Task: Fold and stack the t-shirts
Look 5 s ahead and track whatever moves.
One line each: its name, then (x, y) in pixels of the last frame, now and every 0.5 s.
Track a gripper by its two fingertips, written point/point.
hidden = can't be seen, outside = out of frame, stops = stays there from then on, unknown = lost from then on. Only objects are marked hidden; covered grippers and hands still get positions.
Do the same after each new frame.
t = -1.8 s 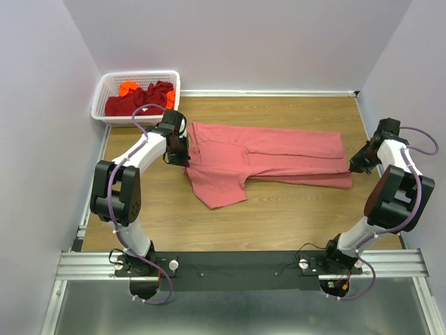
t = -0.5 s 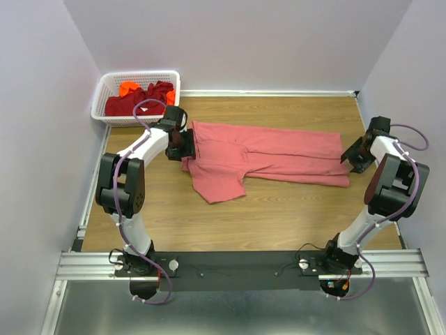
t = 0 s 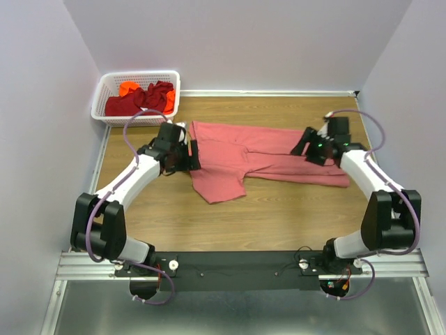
robot's left gripper: (182, 170)/(200, 167) (191, 192)/(207, 191) (201, 191)/(210, 191) (210, 169)/(210, 169) (211, 139)/(211, 139) (208, 139)/(208, 139) (206, 140)/(211, 139) (196, 142)/(209, 140) (202, 144)/(216, 142) (205, 148)/(218, 145) (209, 145)/(220, 143)
robot's right gripper: (290, 152)/(304, 159) (247, 181)/(255, 184) (237, 188)/(242, 190) (235, 177)/(235, 177) (239, 149)/(239, 149) (243, 144)/(243, 144) stops

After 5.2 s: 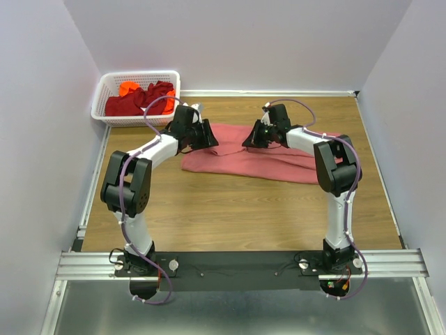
pink t-shirt: (266, 154) (266, 154) (266, 154) (266, 154) (266, 154) (266, 154) (266, 154) (266, 154) (263, 155) (259, 158) (255, 159)
robot's left gripper: (209, 146)/(218, 143) (206, 152)/(210, 151) (195, 156)/(211, 151) (194, 151)/(204, 148) (193, 164)/(200, 162) (192, 164)/(200, 163) (191, 165)/(198, 163) (190, 165)/(197, 163) (187, 164)/(193, 162) (179, 166)/(188, 163) (175, 158)/(187, 154)
robot's right gripper: (243, 144)/(243, 145) (244, 146)/(244, 146) (247, 145)/(256, 147) (286, 150)/(302, 155) (296, 167)/(309, 174) (301, 164)/(314, 171) (309, 151)/(322, 157) (330, 165)/(338, 174) (337, 183)/(338, 186) (340, 187)/(341, 189) (316, 152)/(318, 154)

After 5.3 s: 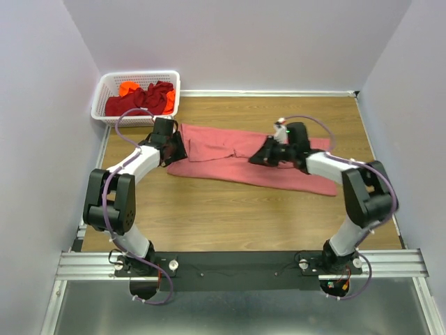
pink t-shirt: (253, 159) (253, 159) (254, 158) (252, 158) (250, 158) (249, 159) (250, 161) (249, 168) stops
robot's left gripper: (177, 159)/(187, 156) (178, 169)/(186, 166) (179, 167)/(184, 165) (179, 167)/(184, 165) (171, 167)/(186, 162) (193, 136)/(209, 132) (204, 147)/(216, 145) (215, 132)/(228, 130) (214, 120)/(233, 119) (217, 127)/(235, 125) (217, 138)/(233, 136)
robot's right gripper: (249, 160)/(252, 161) (197, 166)/(198, 166) (205, 178)/(205, 178) (251, 179)/(251, 179) (281, 175)/(282, 175) (286, 174)/(296, 177) (282, 184)/(294, 186) (251, 215)/(264, 212) (243, 203)/(259, 195) (264, 201)/(283, 196) (261, 208)/(279, 203)

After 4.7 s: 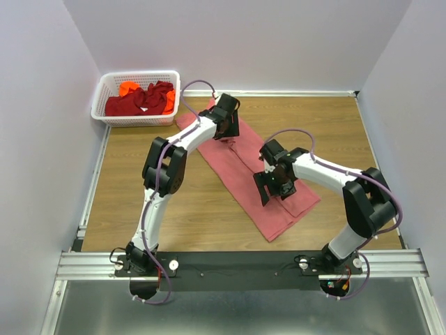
pink t-shirt: (248, 171) (248, 170) (246, 166) (244, 163) (244, 163) (244, 163) (244, 163) (244, 163) (244, 163) (243, 163) (241, 157)
robot's left gripper: (218, 135)/(234, 133) (218, 136)/(234, 134) (229, 127)/(246, 128) (228, 110)/(247, 112) (204, 104)/(225, 100) (192, 196)/(212, 193) (202, 215)/(220, 213) (208, 217)/(224, 216) (211, 222)/(222, 223) (214, 223)/(218, 223) (213, 224)/(213, 224)
robot's right gripper: (263, 204)/(281, 199) (260, 210)/(277, 206) (231, 218)/(247, 212) (225, 204)/(243, 198) (259, 184)/(278, 184) (276, 210)/(288, 212) (277, 217)/(287, 218) (280, 218)/(280, 218) stops

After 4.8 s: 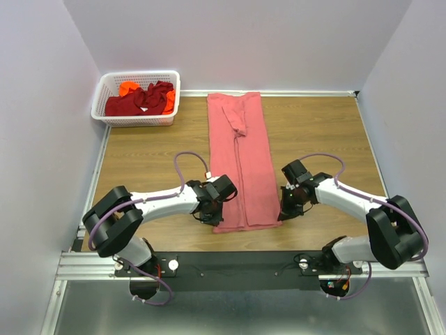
pink t-shirt: (242, 163) (238, 148) (237, 140) (238, 137) (238, 136) (238, 136) (238, 136) (236, 139) (234, 142) (232, 145) (229, 148)
robot's left gripper: (216, 225)/(216, 225) (211, 189)/(211, 189) (207, 156)/(207, 156) (207, 146)/(207, 146) (206, 148)/(206, 148) (196, 141)/(214, 139) (209, 169)/(218, 169) (210, 176)/(218, 175) (210, 176)/(218, 175) (206, 184)/(215, 183) (202, 175)/(213, 173)
robot's right gripper: (279, 219)/(279, 219) (270, 188)/(270, 188) (270, 153)/(270, 153) (270, 148)/(270, 148) (268, 148)/(268, 148) (259, 146)/(276, 144) (239, 156)/(256, 144) (241, 155)/(257, 142) (245, 130)/(263, 119) (246, 137)/(264, 132) (244, 174)/(245, 173)

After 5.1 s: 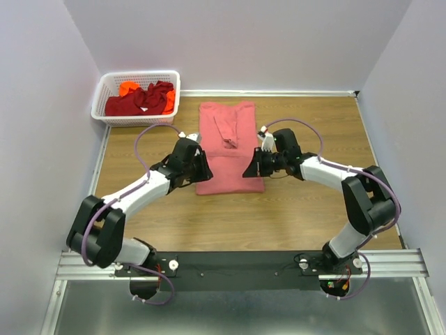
robot's left gripper: (206, 176)/(213, 175) (206, 192)/(210, 190) (207, 157)/(214, 155) (201, 156)/(206, 154) (187, 143)/(199, 139) (162, 159)/(177, 154) (157, 160)/(176, 154) (157, 165)/(176, 158) (174, 172)/(194, 168) (193, 182)/(211, 181) (194, 184)/(211, 183)
robot's right gripper: (243, 175)/(243, 175) (257, 189)/(257, 189) (252, 155)/(252, 155) (259, 156)/(259, 156) (245, 157)/(245, 157) (235, 193)/(235, 193) (235, 189)/(235, 189) (219, 188)/(219, 188) (223, 183)/(224, 184) (248, 177)/(264, 177) (259, 184)/(274, 185)

